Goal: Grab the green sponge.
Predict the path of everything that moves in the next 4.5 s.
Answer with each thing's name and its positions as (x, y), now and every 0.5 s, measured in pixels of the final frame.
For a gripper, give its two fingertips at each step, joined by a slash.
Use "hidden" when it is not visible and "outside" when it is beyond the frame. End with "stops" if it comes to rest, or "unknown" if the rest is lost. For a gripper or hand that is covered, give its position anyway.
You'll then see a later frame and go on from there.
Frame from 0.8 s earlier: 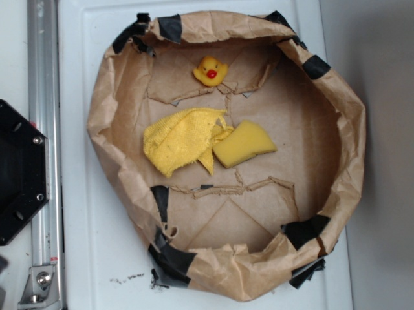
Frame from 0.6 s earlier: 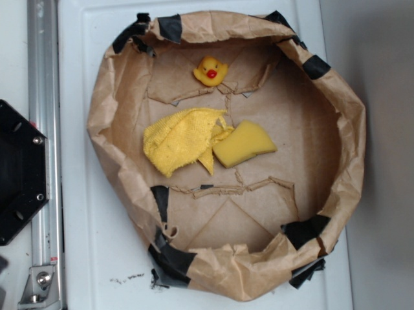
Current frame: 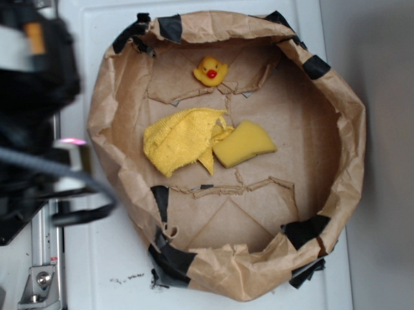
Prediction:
yellow-green sponge: (245, 143) (245, 143) (242, 149) (238, 159) (236, 158) (235, 157) (233, 155) (234, 152) (247, 144) (245, 127)
black robot gripper: (70, 158)/(65, 68) (185, 155)/(191, 82) (261, 165)/(272, 99) (273, 190)/(281, 117) (259, 197)/(264, 118) (240, 193)/(244, 119) (235, 187)/(239, 125) (237, 179)/(242, 130) (254, 163)/(257, 129) (251, 143)/(253, 114)

